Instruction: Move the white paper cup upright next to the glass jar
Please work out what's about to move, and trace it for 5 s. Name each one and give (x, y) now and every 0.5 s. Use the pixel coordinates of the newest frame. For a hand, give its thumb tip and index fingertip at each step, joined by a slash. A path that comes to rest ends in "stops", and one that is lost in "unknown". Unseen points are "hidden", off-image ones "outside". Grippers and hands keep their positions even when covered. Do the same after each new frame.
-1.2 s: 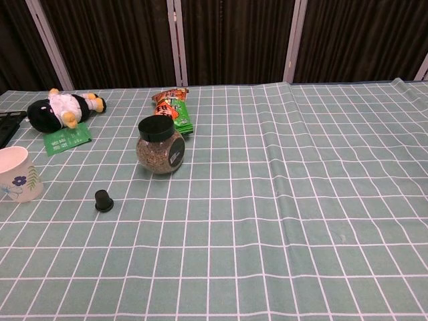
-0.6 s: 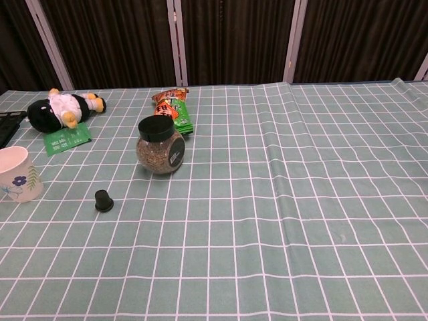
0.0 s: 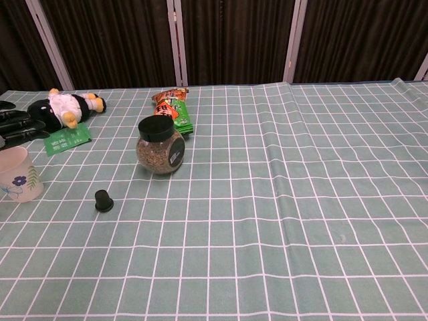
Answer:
white paper cup with flower print: (16, 175) (16, 175) (14, 177) (24, 170) (34, 167) (49, 166) (53, 163) (49, 168) (53, 167) (56, 169) (82, 161)
five-fingered robot hand: (0, 181)/(49, 135) (2, 197)/(58, 148) (11, 190)/(18, 165) (28, 181)/(27, 155) (30, 177)/(27, 144) (23, 178)/(38, 132) (15, 178)/(72, 128) (23, 180)/(83, 139) (37, 183)/(79, 148) (54, 185)/(75, 156) (88, 174)/(83, 138)

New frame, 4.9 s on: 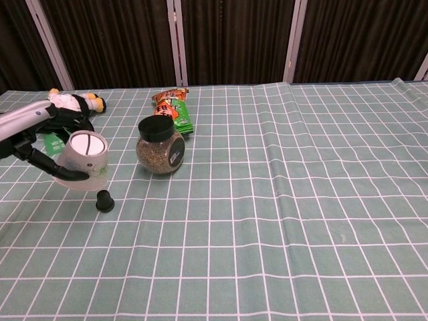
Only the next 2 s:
white paper cup with flower print: (82, 162) (82, 153) (95, 179) (105, 186) (107, 187)
five-fingered robot hand: (89, 177)/(86, 139) (86, 162)/(75, 134) (99, 188)/(92, 158) (86, 174)/(78, 129) outside

